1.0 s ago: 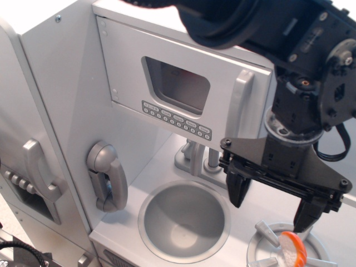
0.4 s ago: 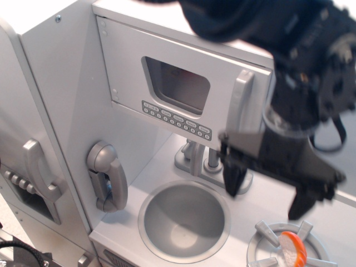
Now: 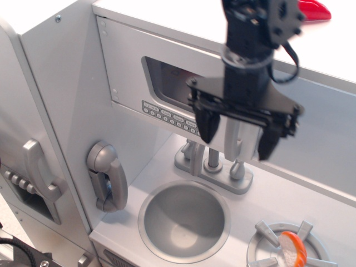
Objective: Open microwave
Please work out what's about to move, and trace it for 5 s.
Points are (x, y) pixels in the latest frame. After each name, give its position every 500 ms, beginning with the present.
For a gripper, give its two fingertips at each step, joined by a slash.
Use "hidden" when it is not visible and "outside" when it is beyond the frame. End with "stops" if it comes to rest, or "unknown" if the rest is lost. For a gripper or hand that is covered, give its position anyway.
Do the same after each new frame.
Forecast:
gray microwave door: (180, 88) (180, 88) (180, 88) (179, 90) (176, 93) (170, 99) (170, 99) (170, 99) (169, 100) (148, 108) (102, 118)
black robot gripper: (207, 143)/(262, 160) (206, 125)/(260, 141) (210, 117)/(262, 133) (215, 120)/(248, 131) (214, 125)/(233, 130) (199, 150)/(229, 165) (253, 186)/(313, 225) (290, 142)/(349, 164) (254, 111)/(310, 126) (201, 117)/(250, 136) (117, 132)/(163, 154)

